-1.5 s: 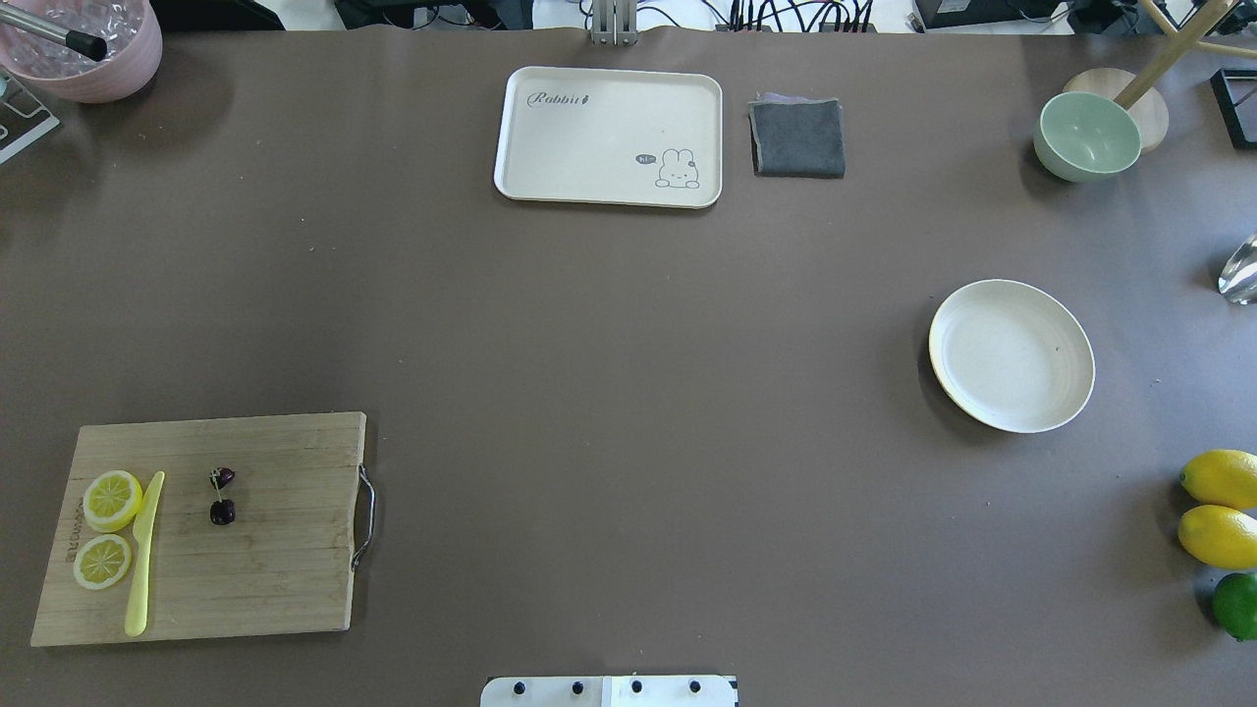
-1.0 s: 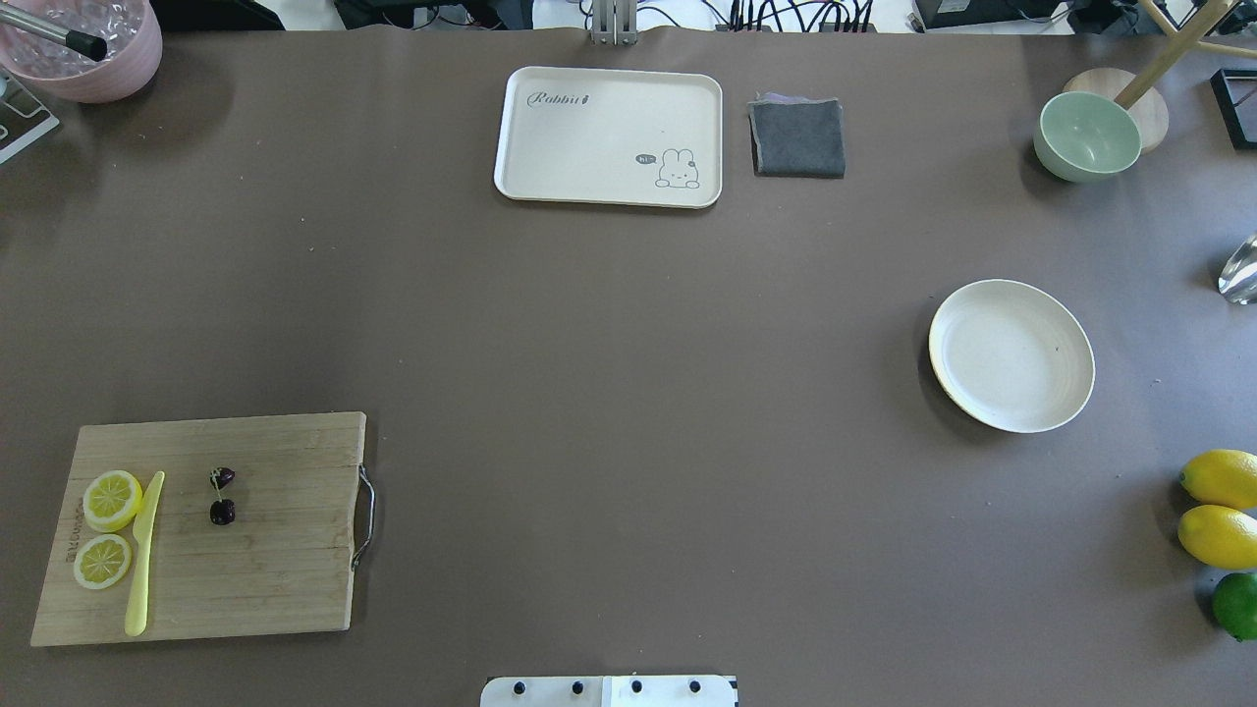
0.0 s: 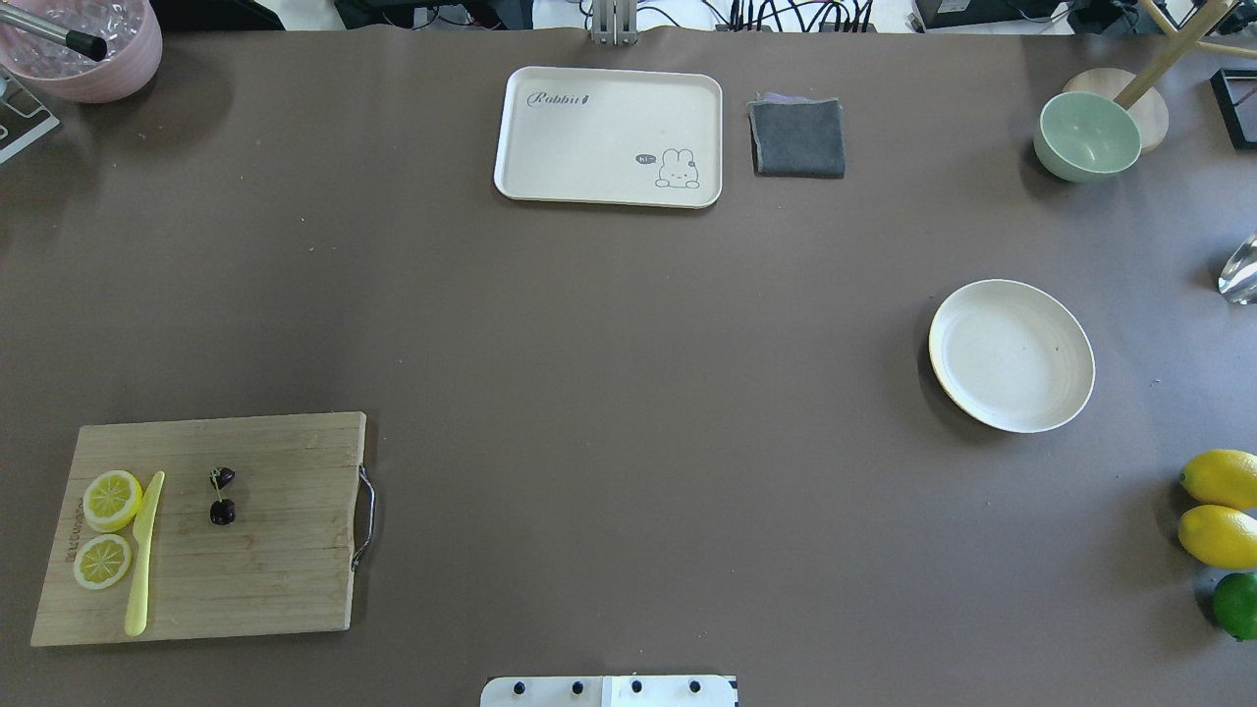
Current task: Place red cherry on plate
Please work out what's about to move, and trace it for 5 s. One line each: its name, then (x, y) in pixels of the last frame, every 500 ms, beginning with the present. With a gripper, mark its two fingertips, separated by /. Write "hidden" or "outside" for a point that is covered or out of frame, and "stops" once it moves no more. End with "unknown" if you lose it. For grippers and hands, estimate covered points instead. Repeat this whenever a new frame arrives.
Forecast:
robot's right gripper: outside outside outside outside outside outside outside outside outside (1205, 170)/outside (1105, 193)/(1173, 196)

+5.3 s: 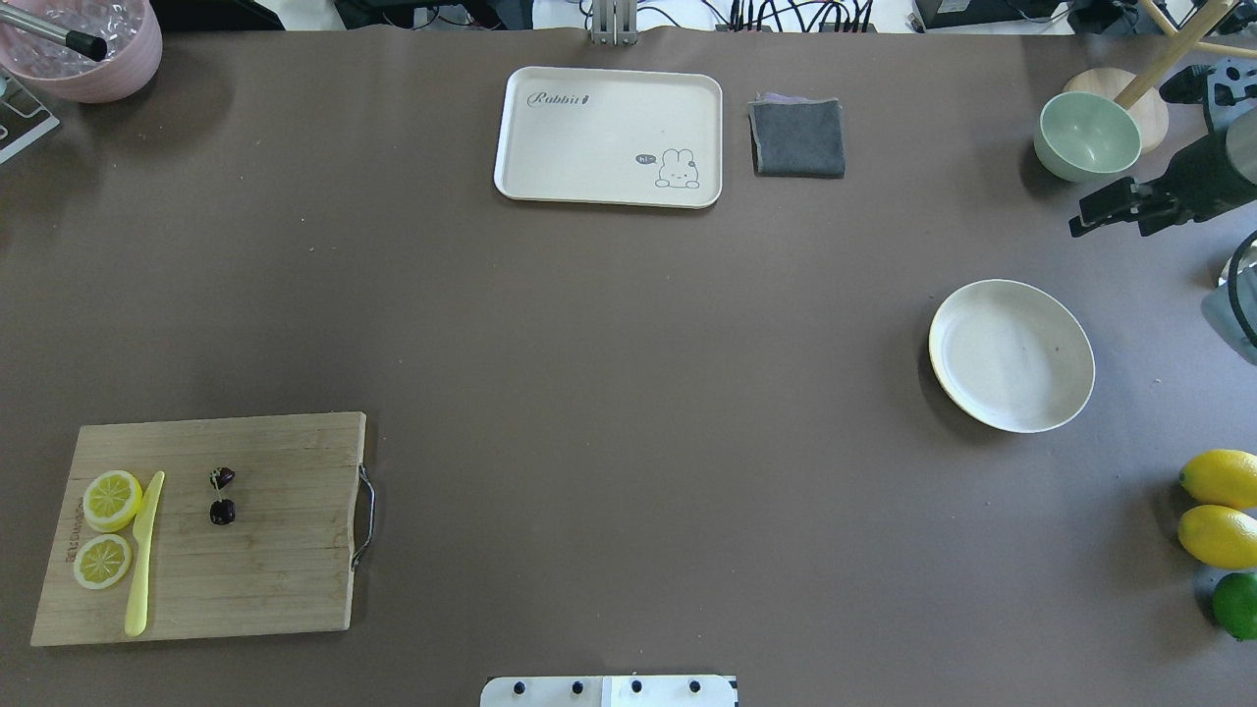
round white plate: (1012, 355) (1012, 355) (1011, 355) (1008, 345) (953, 327) (838, 299) (723, 271) (622, 308) (603, 352) stops
robot's right gripper: (1075, 230)/(1140, 229) (1047, 301)/(1106, 290) (1050, 323)/(1102, 310) (1069, 320)/(1076, 318) (1059, 305)/(1062, 304) (1009, 249)/(1012, 249) (822, 242)/(825, 242) (698, 303)/(701, 303) (681, 345)/(684, 346) (680, 342)/(706, 344) (712, 277)/(780, 287)

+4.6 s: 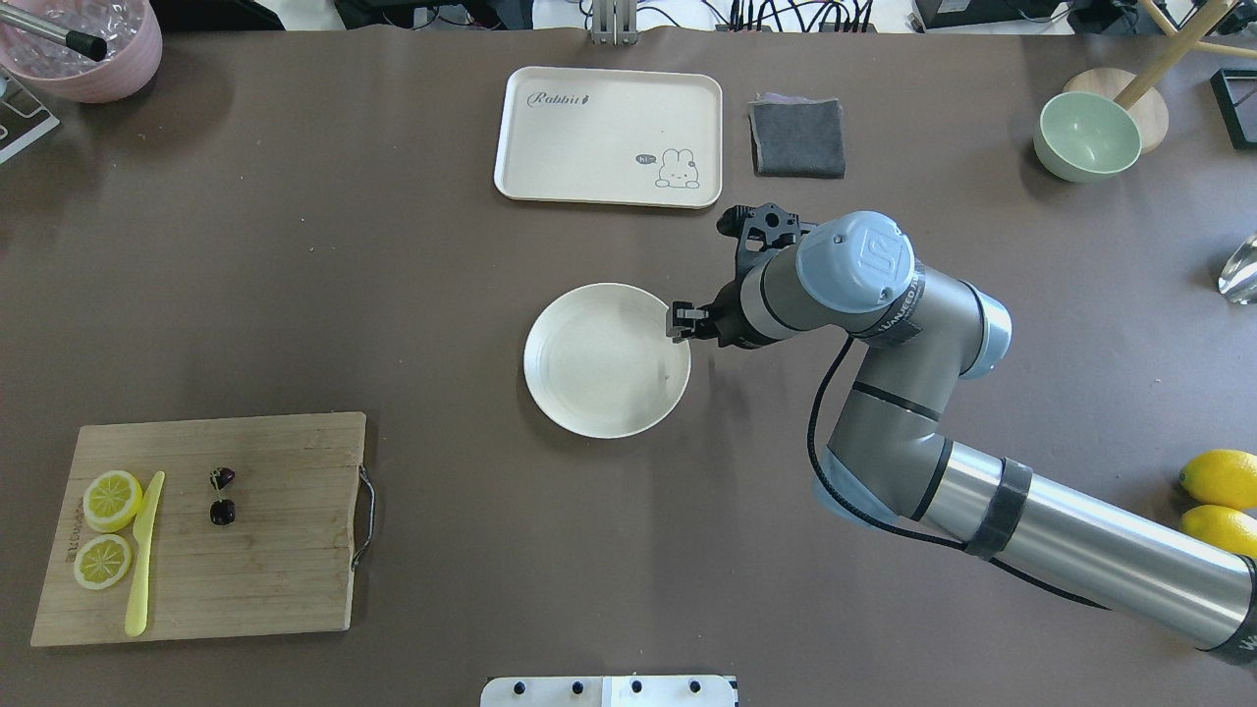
pair of dark red cherries: (222, 495) (222, 495) (222, 495) (222, 495) (222, 495) (222, 495) (218, 492) (202, 482) (293, 386) (432, 324) (554, 334)
robot's left gripper: outside outside/(31, 148) (85, 249)/(168, 244) (142, 370)/(227, 362) (178, 447)/(258, 441) (180, 473)/(242, 470) (200, 478)/(225, 476) (193, 466)/(195, 466) (229, 373)/(230, 373) (422, 298)/(424, 298) (553, 325)/(555, 325)
robot's right gripper: (680, 331)/(720, 334) (740, 257)/(810, 266) (836, 220)/(906, 224) (858, 216)/(928, 218) stops

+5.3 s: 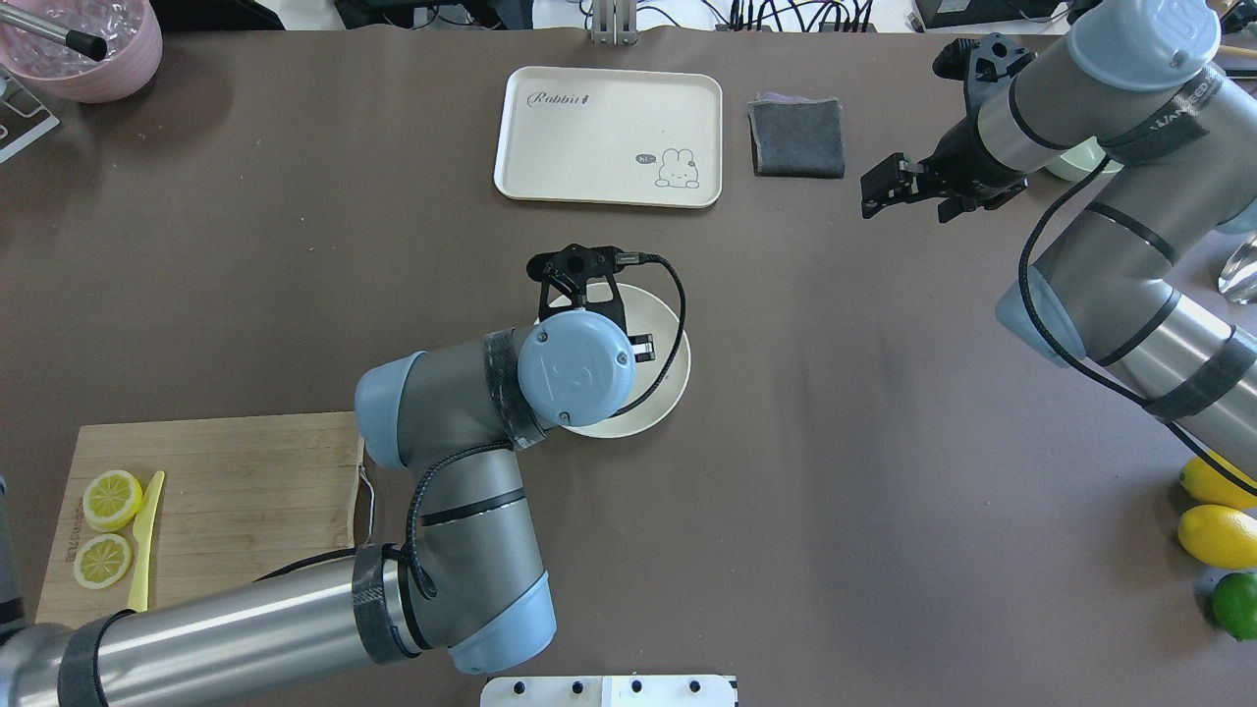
robot's left gripper: (597, 352)/(599, 352) (601, 362)/(624, 361) (499, 270)/(579, 273) (248, 130)/(331, 158) outside/(89, 99) outside outside outside outside outside outside
robot's right gripper: (867, 211)/(938, 215) (874, 210)/(944, 214) (909, 198)/(981, 202) (1056, 198)/(1132, 193) (1248, 205)/outside outside outside outside outside stops

